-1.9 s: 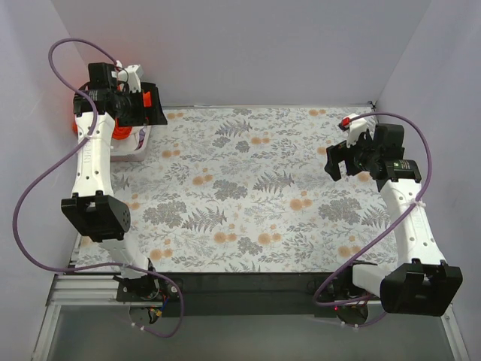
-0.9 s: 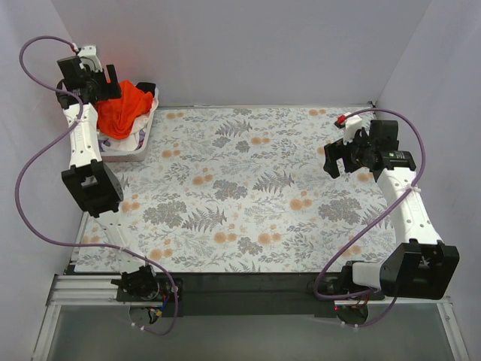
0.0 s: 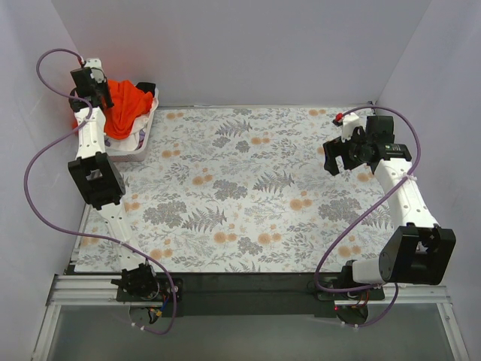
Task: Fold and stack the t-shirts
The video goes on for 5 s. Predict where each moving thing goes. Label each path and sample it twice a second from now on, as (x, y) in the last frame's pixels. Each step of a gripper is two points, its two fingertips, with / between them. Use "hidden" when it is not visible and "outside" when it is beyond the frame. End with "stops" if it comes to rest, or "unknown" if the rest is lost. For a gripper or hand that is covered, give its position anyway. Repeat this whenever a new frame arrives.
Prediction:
orange t-shirt: (118, 108) (118, 108) (115, 101) (120, 78) (213, 85) (255, 164) (259, 187) (259, 187) (246, 176) (241, 174) (238, 173)
robot's left gripper: (110, 98)/(113, 96) (112, 102)/(115, 99) (106, 78)/(106, 78) outside outside (163, 127)/(177, 116) (214, 202)/(230, 198) (211, 212)/(221, 211) (184, 170)/(199, 166) (188, 188)/(203, 182) (187, 193)/(203, 186)
robot's right gripper: (325, 165)/(347, 154) (328, 162)/(351, 151) (330, 161)/(352, 149) (329, 160)/(351, 148) (328, 160)/(351, 147) (331, 160)/(354, 145) (331, 185)/(347, 172) (339, 172)/(354, 162) (340, 172)/(350, 163) (326, 197)/(329, 192) (323, 202)/(325, 197)

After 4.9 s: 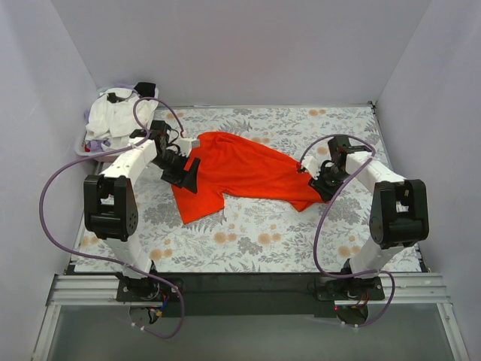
orange t-shirt: (238, 173) (238, 173) (238, 173) (242, 172) (251, 157) (256, 113) (245, 97) (262, 116) (255, 48) (248, 120) (249, 126)
robot's left gripper: (187, 194)/(203, 187) (187, 196)/(203, 189) (185, 216)/(202, 215) (191, 221)/(195, 222) (192, 164)/(192, 164) (158, 73)/(158, 73) (109, 36)/(109, 36) (148, 34)/(148, 34) (147, 7)/(147, 7) (182, 142)/(182, 142) (178, 126)/(178, 126)
robot's right gripper: (324, 201)/(326, 195) (324, 205)/(326, 200) (326, 200)/(326, 200) (327, 197)/(327, 197) (333, 160)/(333, 160) (365, 66)/(365, 66) (415, 34)/(415, 34) (375, 42)/(375, 42) (381, 10)/(381, 10) (336, 119)/(336, 119) (341, 117)/(341, 117)

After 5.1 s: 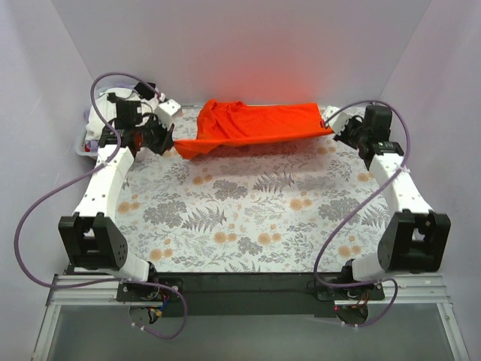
orange t-shirt: (250, 126) (254, 160) (254, 161) (252, 165) (250, 179) (250, 181) (249, 185) (247, 190) stops
robot's left gripper: (179, 147)/(179, 147) (176, 214)/(188, 217) (191, 162)/(196, 159) (184, 175)/(185, 174) (173, 200)/(178, 198) (204, 219)/(208, 220) (202, 252)/(206, 255) (227, 230)/(231, 232) (195, 125)/(204, 118) stops
robot's right gripper: (347, 129)/(347, 129) (344, 202)/(349, 183) (329, 165)/(332, 162) (326, 181)/(327, 180) (336, 210)/(337, 209) (332, 187)/(333, 185) (333, 190)/(334, 188) (335, 189)/(337, 188) (324, 130)/(329, 127) (325, 128)/(334, 124) (319, 132)/(328, 127)

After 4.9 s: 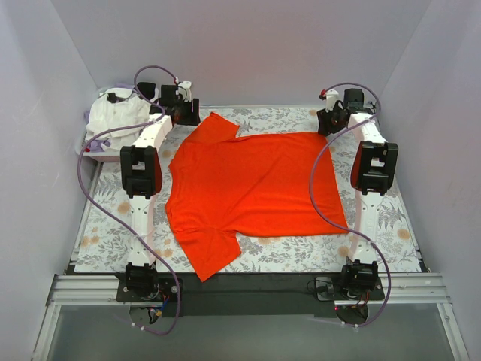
orange t-shirt: (247, 190) (247, 190) (247, 190) (247, 190) (247, 190) (247, 188) (248, 187) (249, 188) (249, 191) (249, 197) (249, 200)
robot's left gripper: (194, 122)/(204, 116) (195, 127)/(204, 121) (200, 125)/(208, 120) (203, 127)/(208, 124) (205, 127)/(205, 127) (205, 123)/(205, 123) (202, 117)/(202, 117) (199, 123)/(199, 123) (195, 129)/(195, 129) (192, 142)/(192, 142) (192, 164)/(192, 164)
robot's right gripper: (319, 131)/(328, 126) (321, 131)/(322, 130) (320, 131)/(320, 131) (320, 131)/(320, 131) (320, 131)/(320, 131) (320, 130)/(320, 130) (322, 121)/(322, 121) (325, 127)/(325, 127) (327, 130)/(327, 130) (329, 138)/(329, 138) (329, 150)/(329, 150)

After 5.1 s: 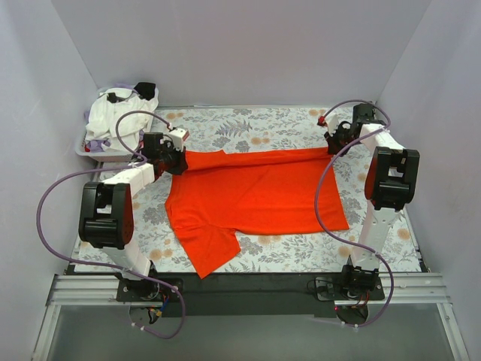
robot's left gripper: (193, 167)/(193, 167) (193, 173)/(193, 173) (189, 159)/(189, 159) (189, 175)/(191, 174) (184, 143)/(190, 140) (188, 150)/(193, 146) (190, 153)/(196, 149) (195, 158)/(198, 156) (198, 164)/(198, 164) (198, 194)/(198, 194) (197, 186)/(202, 185)
robot's right gripper: (330, 151)/(330, 151) (329, 154)/(329, 154) (331, 151)/(331, 151) (330, 162)/(332, 158) (330, 140)/(333, 136) (311, 152)/(314, 149) (311, 156)/(314, 153) (326, 163)/(329, 160) (329, 170)/(332, 166) (335, 173)/(337, 169) (335, 171)/(338, 167)

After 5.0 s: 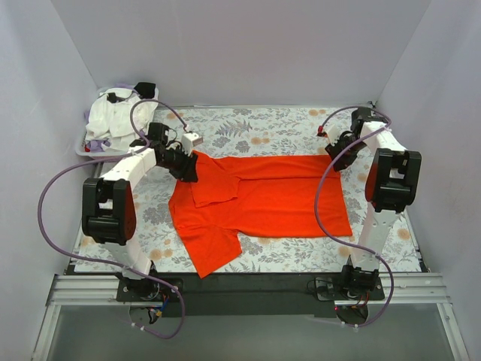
robot's left gripper: (198, 181)/(202, 181) (193, 152)/(198, 149) (191, 157)/(196, 153) (196, 152)/(196, 152) (188, 164)/(188, 164) (181, 158)/(185, 153) (174, 144)/(177, 141) (174, 163)/(180, 159) (182, 158)/(187, 155) (179, 157)/(179, 157) (174, 153)/(178, 149)
robot's right gripper: (335, 170)/(338, 167) (332, 151)/(334, 149) (325, 156)/(327, 154) (327, 158)/(329, 156) (328, 162)/(330, 160) (327, 161)/(329, 159) (327, 159)/(329, 157) (327, 155)/(329, 153) (326, 157)/(328, 155) (330, 157)/(332, 155) (325, 151)/(328, 149)

